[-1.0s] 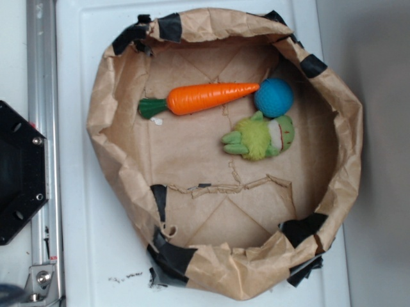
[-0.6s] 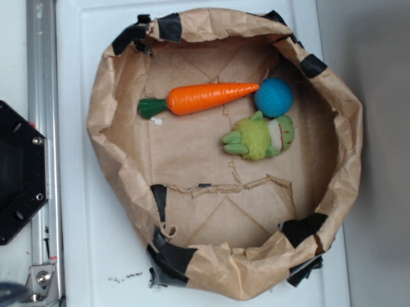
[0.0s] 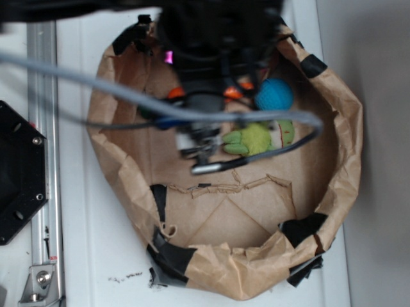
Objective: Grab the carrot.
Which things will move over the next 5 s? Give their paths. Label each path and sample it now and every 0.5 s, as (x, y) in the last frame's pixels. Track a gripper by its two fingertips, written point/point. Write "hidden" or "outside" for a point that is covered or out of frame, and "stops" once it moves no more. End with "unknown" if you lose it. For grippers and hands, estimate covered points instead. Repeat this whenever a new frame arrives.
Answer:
orange toy carrot: (195, 99) (196, 112) (195, 107) (199, 108) (203, 110) (207, 111) stops
blue ball: (274, 97) (272, 98) (274, 98) hidden hidden hidden (289, 78) stops
black robot gripper: (202, 127)/(201, 69) (198, 134)/(200, 83) (191, 124)/(196, 86) (202, 128)/(207, 83) (214, 132)/(217, 80) (215, 136)/(217, 79) (203, 135)/(200, 81) (227, 134)/(222, 82) (243, 130)/(236, 83) (235, 132)/(226, 87) (213, 130)/(211, 96)

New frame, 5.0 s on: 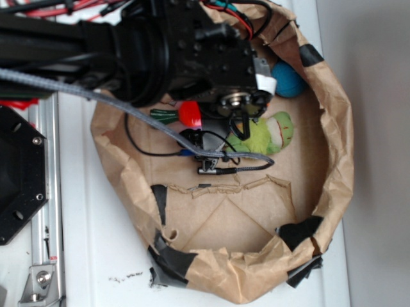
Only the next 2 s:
orange toy carrot: (208, 113) (209, 114) (208, 141) (229, 165) (229, 170)
green plush frog: (260, 136) (261, 136) (266, 146) hidden hidden
black robot gripper: (213, 130)/(211, 96) (215, 129)/(214, 99) (219, 154)/(216, 125) (246, 178)/(241, 149) (246, 183)/(241, 153)

